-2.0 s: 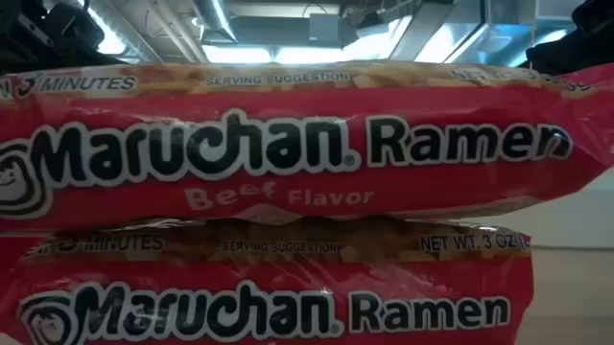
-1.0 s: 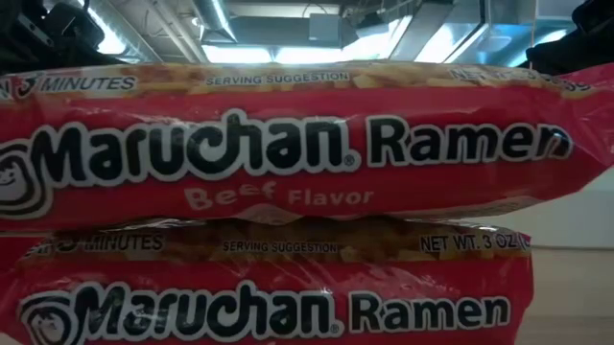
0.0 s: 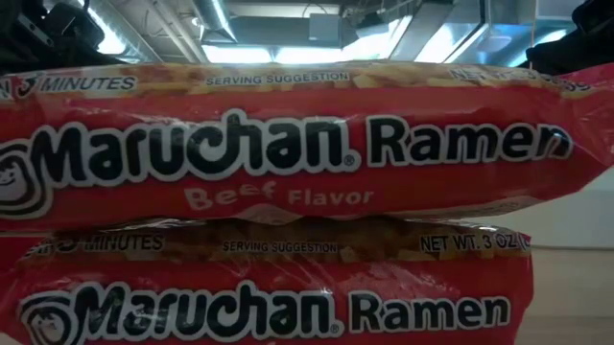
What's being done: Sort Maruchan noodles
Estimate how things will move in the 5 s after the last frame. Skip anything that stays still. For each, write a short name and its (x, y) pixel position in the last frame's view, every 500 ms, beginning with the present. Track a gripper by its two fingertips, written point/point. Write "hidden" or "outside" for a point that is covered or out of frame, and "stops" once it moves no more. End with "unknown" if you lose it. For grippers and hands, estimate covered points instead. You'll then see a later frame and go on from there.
red Maruchan beef ramen packet: (296, 142) (296, 142) (296, 142) (296, 142) (296, 141) (296, 139) (296, 139) (292, 139) (287, 139) (309, 106) (342, 72)
robot's left gripper: (149, 76)/(148, 75) (156, 73)/(156, 72) (162, 15)/(161, 15) outside outside outside outside outside (172, 150)/(171, 150) (201, 96)/(200, 96) (219, 94)/(219, 93)
robot's right gripper: (537, 45)/(537, 45) (535, 22)/(535, 22) (503, 27)/(503, 27) (473, 3)/(473, 3) outside outside outside (458, 67)/(472, 177) (383, 68)/(403, 170) outside/(347, 79) outside/(336, 57)

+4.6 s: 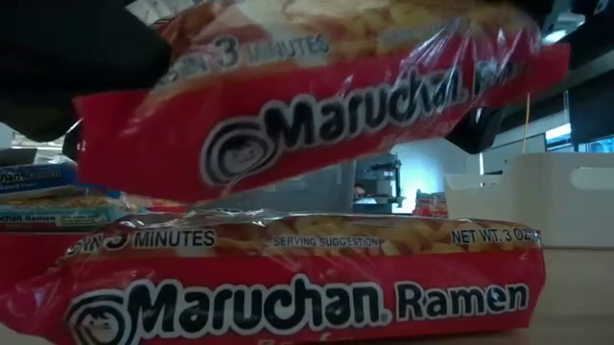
red Maruchan beef ramen packet: (317, 96) (348, 66) (379, 37) (401, 17) (407, 15) (385, 26) (364, 35) (353, 37) (315, 57) (281, 101) (279, 153)
robot's left gripper: (206, 94)/(206, 93) (221, 92)/(221, 91) outside outside outside (330, 15)/outside (332, 51)/(333, 2) (325, 47)/(324, 19) (289, 52)/(287, 35) (268, 108)/(266, 102) (267, 150)/(267, 146)
robot's right gripper: outside/(342, 58) outside/(336, 54) outside/(344, 15) outside outside outside outside outside/(343, 2) outside (441, 44)/(437, 60) (454, 88)/(452, 99)

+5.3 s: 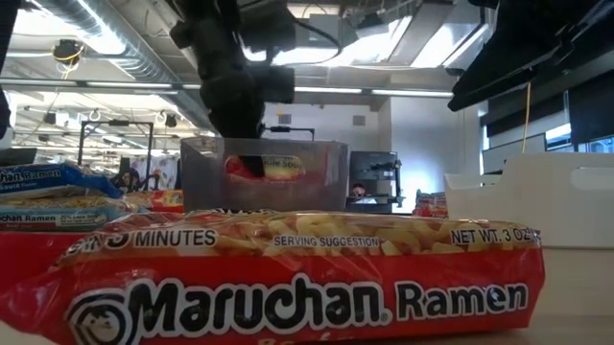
red Maruchan beef ramen packet: (276, 173) (276, 181) (276, 188) (275, 189) (275, 189) (275, 189) (275, 189) (275, 189) (275, 189) (275, 189) hidden
red Maruchan beef ramen packet: (271, 282) (271, 282) (271, 282) (271, 282) (271, 282) (271, 282) (271, 282) (276, 277) (281, 273) (331, 242) (355, 188)
robot's left gripper: (262, 178)/(261, 176) (260, 184)/(261, 183) (262, 154)/(266, 153) (261, 127)/(264, 123) (244, 81)/(244, 67) (169, 20)/outside (82, 137)/(7, 101) (121, 284)/(78, 303) (194, 266)/(170, 279) (204, 258)/(184, 268) (237, 232)/(221, 234)
robot's right gripper: (452, 86)/(451, 98) (451, 84)/(450, 97) (454, 84)/(451, 97) (453, 83)/(450, 96) (453, 15)/(437, 62) (452, 2)/(437, 80) (456, 56)/(460, 137) (440, 176)/(474, 281) (364, 201)/(411, 293) (340, 122)/(377, 250) (303, 77)/(332, 195)

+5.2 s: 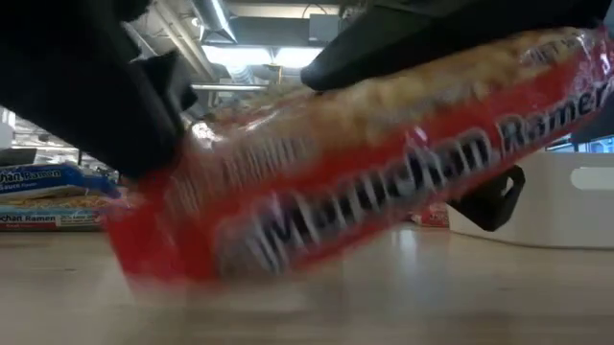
red Maruchan beef ramen packet: (355, 163) (350, 144) (278, 83) (237, 49) (204, 27) (203, 27) (217, 20) (183, 110) (96, 253) (96, 253) (104, 252)
robot's left gripper: (203, 208)/(170, 199) outside outside outside (224, 48)/outside (203, 47)/outside outside (261, 55)/(256, 38) (159, 46)/(140, 15) outside outside
robot's right gripper: (308, 86)/(322, 162) (298, 66)/(304, 119) outside/(246, 21) outside/(240, 18) outside outside/(197, 23) outside (456, 19)/(435, 52) (428, 0)/(411, 40) (347, 61)/(357, 114) (220, 187)/(279, 234)

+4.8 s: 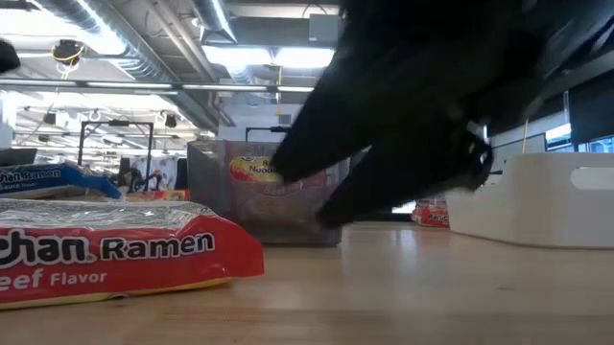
red Maruchan beef ramen packet: (96, 253) (116, 251) (108, 246) (94, 237) (88, 186) (84, 125) (72, 34) (83, 35) (181, 65) (239, 0) (257, 0)
robot's left gripper: outside (26, 219)/outside (56, 219)/outside (31, 161)/outside (31, 155)/outside (72, 128)/outside outside outside outside outside outside
robot's right gripper: (270, 172)/(315, 212) (188, 213)/(255, 266) (147, 175)/(222, 251) (103, 128)/(194, 244) (56, 35)/(155, 193) outside/(114, 111) outside/(90, 34) outside outside outside outside

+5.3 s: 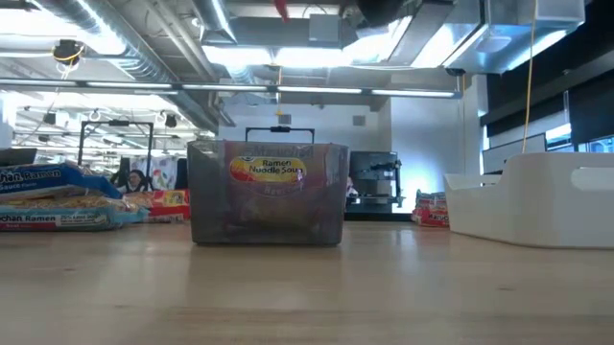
red Maruchan beef ramen packet: (269, 0) hidden hidden (159, 7) (246, 34) (271, 34) (264, 26) (254, 12) (254, 5) (254, 0) (255, 0)
robot's left gripper: outside outside outside (157, 1)/outside (232, 40)/(232, 51) (254, 55)/(255, 69) (249, 51)/(249, 66) (241, 15)/(239, 33) (239, 7)/(236, 28) outside outside
robot's right gripper: outside outside outside outside outside/(425, 57) outside outside outside/(278, 4) outside outside outside

